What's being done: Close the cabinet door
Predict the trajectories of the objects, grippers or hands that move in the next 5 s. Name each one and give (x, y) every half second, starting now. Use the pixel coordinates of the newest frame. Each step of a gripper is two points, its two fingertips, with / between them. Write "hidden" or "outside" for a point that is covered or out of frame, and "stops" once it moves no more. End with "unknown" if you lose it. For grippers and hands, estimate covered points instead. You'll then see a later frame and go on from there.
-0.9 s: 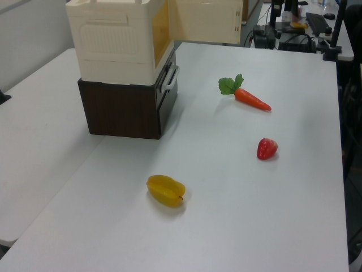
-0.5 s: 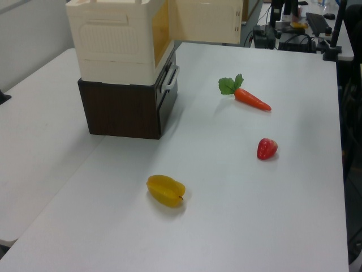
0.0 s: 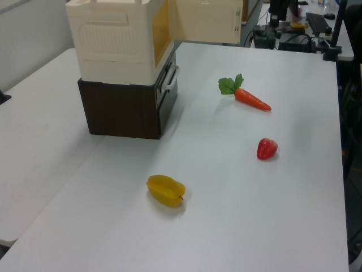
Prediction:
cream cabinet door: (205, 18) (205, 18) (205, 18) (205, 18) (202, 20) (193, 24) (174, 30) (161, 32) stops
gripper: (282, 21)/(275, 27) (282, 28)/(285, 31) (267, 19)/(269, 21) (246, 17)/(247, 19) (232, 23)/(232, 24) (216, 36)/(216, 36) (197, 44)/(197, 44) (177, 46)/(177, 47) (161, 45)/(161, 45) (168, 50)/(168, 50) (225, 37)/(224, 38)

